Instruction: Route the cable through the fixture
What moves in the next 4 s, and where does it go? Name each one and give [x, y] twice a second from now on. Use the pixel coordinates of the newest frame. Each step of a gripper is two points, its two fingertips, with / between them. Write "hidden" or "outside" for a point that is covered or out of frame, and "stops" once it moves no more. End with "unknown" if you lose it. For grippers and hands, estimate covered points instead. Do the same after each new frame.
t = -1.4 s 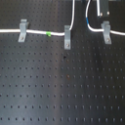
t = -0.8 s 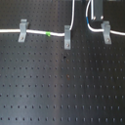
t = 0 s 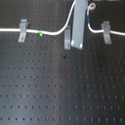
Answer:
white cable: [66, 25] [65, 25] [64, 26] [63, 27] [62, 27] [62, 27] [62, 29] [61, 31] [61, 31]
robot gripper: [87, 9]/[84, 8] [82, 13]/[80, 11] [75, 17]/[74, 15] [66, 20]/[66, 18] [62, 21]/[62, 18] [60, 21]/[61, 19] [58, 24]/[60, 22] [57, 31]/[59, 28] [57, 33]/[59, 30]

